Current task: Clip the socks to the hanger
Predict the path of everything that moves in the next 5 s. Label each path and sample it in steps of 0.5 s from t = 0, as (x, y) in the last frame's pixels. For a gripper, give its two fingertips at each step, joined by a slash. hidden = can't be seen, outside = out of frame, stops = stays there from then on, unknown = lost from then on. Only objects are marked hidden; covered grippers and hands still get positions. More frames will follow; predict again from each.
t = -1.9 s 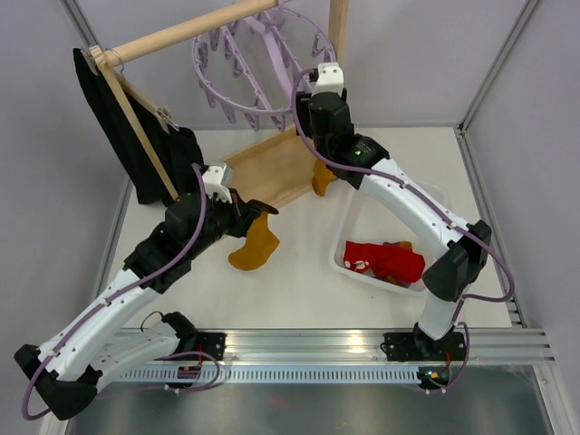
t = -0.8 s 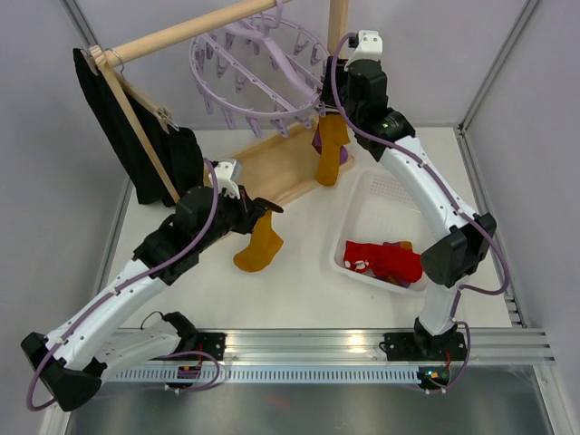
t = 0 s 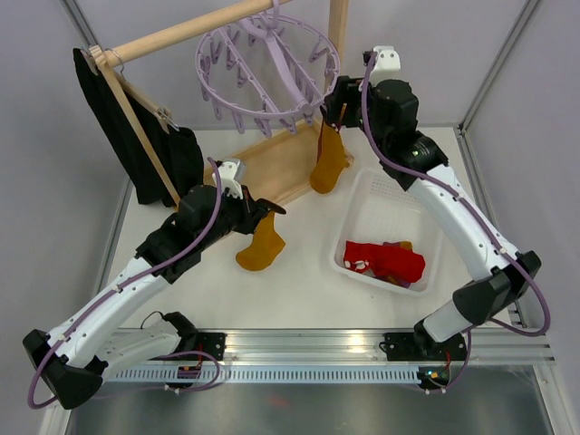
robot's right gripper: (326, 98)/(351, 96) (311, 127)/(335, 122) (312, 128)/(335, 123) (304, 133)/(328, 127) (296, 137)/(320, 130) (293, 132)/(317, 126) (291, 125)/(315, 119) (290, 120)/(314, 115) (291, 118)/(312, 113) stops

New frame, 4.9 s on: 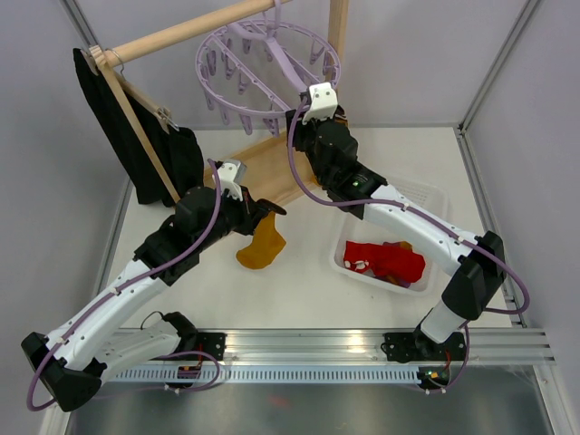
mustard sock with dark cuff: (263, 239) (264, 237) (275, 229) (284, 218) (283, 212) (279, 206) (278, 203) (276, 203) stops
robot's left gripper: (267, 208)/(267, 208) (267, 208)/(267, 208) (277, 198)/(277, 198) (290, 184)/(290, 184) (285, 182)/(285, 182) (283, 172)/(283, 172) (283, 168)/(283, 168) (280, 169)/(280, 169) stops
robot's right gripper: (289, 117)/(310, 113) (295, 117)/(306, 115) (297, 118)/(306, 117) (303, 119)/(303, 119) (304, 121)/(304, 121) (312, 116)/(318, 116) (305, 129)/(317, 127) (293, 136)/(309, 133) (288, 137)/(309, 133) (283, 120)/(308, 117) (285, 117)/(308, 113)

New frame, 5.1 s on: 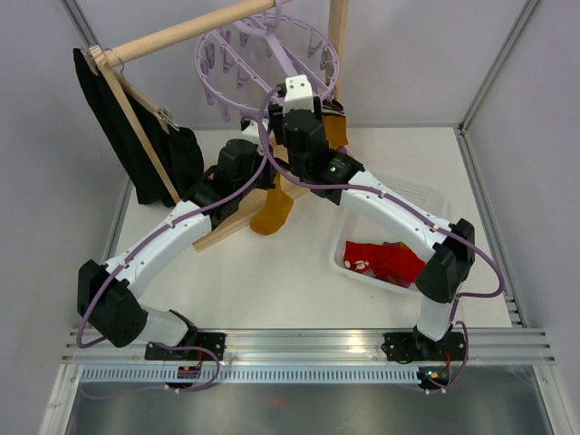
mustard sock with dark cuff: (274, 203) (273, 202) (272, 201) (277, 200) (289, 196) (297, 193) (300, 185) (295, 185) (287, 186) stops
robot's left gripper: (276, 168)/(276, 168) (276, 168)/(276, 168) (276, 168)/(276, 168) (280, 166)/(280, 166) (293, 162)/(293, 162) (300, 164)/(300, 164) (303, 153)/(303, 153) (297, 153)/(297, 153) (285, 151)/(285, 151) stops
robot's right gripper: (286, 117)/(308, 113) (287, 116)/(302, 113) (290, 116)/(299, 114) (298, 116)/(307, 114) (297, 118)/(305, 116) (302, 117)/(310, 115) (303, 116)/(311, 114) (305, 117)/(312, 115) (296, 118)/(304, 116) stops

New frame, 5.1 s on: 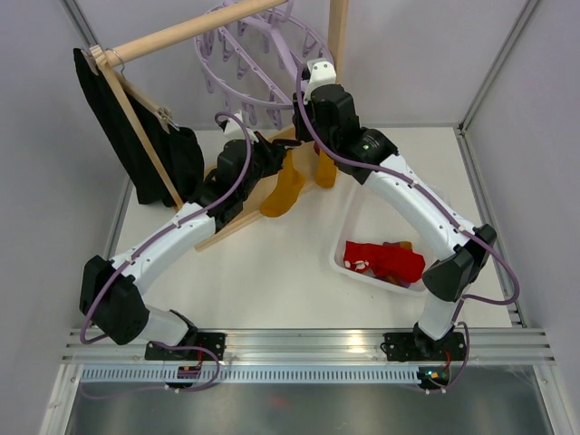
mustard sock with dark cuff: (285, 183) (287, 180) (287, 178) (286, 180) (278, 186) (271, 192) (271, 191) (271, 192) (273, 185) stops
mustard sock with dark cuff: (327, 150) (327, 150) (327, 150) (327, 150) (329, 148) (330, 148) (332, 146) stops
purple round clip hanger: (264, 60) (264, 60) (264, 60) (264, 60) (265, 60) (265, 62) (268, 65) (272, 70) stops
robot's left gripper: (283, 149)/(283, 149) (284, 144)/(284, 144) (284, 142)/(284, 142) (284, 142)/(284, 142) (275, 151)/(275, 151) (272, 155)/(272, 155) (272, 155)/(272, 155) (272, 156)/(272, 156) (275, 147)/(275, 147) stops
robot's right gripper: (296, 118)/(303, 116) (295, 118)/(303, 116) (295, 118)/(302, 116) (295, 118)/(302, 116) (310, 112)/(319, 110) (308, 103)/(327, 100) (303, 118)/(320, 115) (304, 122)/(323, 119) (309, 121)/(329, 118) (312, 116)/(335, 113) (312, 116)/(334, 112)

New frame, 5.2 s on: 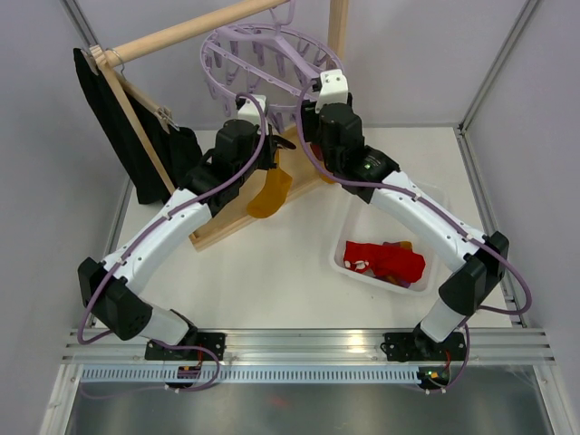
mustard sock with dark cuff: (273, 184) (274, 184) (274, 182) (274, 182) (274, 183) (279, 186) (289, 183) (296, 174) (298, 170) (297, 179) (299, 184)
robot's left gripper: (275, 146)/(275, 146) (276, 146)/(276, 146) (276, 144)/(276, 144) (276, 144)/(276, 144) (276, 144)/(276, 144) (284, 154)/(284, 154) (288, 146)/(288, 146) (292, 140)/(292, 140) (295, 137)/(295, 137) (295, 146)/(295, 146) (297, 151)/(297, 151)
robot's right gripper: (310, 116)/(333, 112) (309, 112)/(332, 107) (309, 112)/(331, 107) (313, 110)/(328, 108) (317, 110)/(325, 109) (314, 112)/(322, 111) (313, 113)/(321, 112) (310, 114)/(318, 113) (310, 115)/(318, 114) (316, 111)/(324, 110) (312, 113)/(319, 112)

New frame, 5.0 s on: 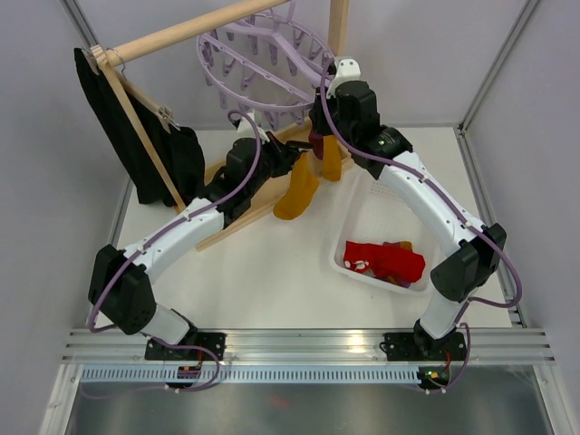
mustard sock with dark cuff: (299, 184) (300, 181) (303, 173) (300, 171) (299, 170) stops
robot's left gripper: (297, 151)/(297, 151) (296, 150)/(296, 150) (299, 141)/(299, 141) stops
robot's right gripper: (312, 113)/(319, 112) (310, 112)/(317, 111) (309, 112)/(316, 111) (309, 112)/(316, 111) (313, 110)/(313, 110) (319, 114)/(324, 113) (324, 120)/(334, 118) (321, 122)/(339, 117) (319, 114)/(341, 108) (316, 113)/(340, 107) (317, 106)/(337, 101)

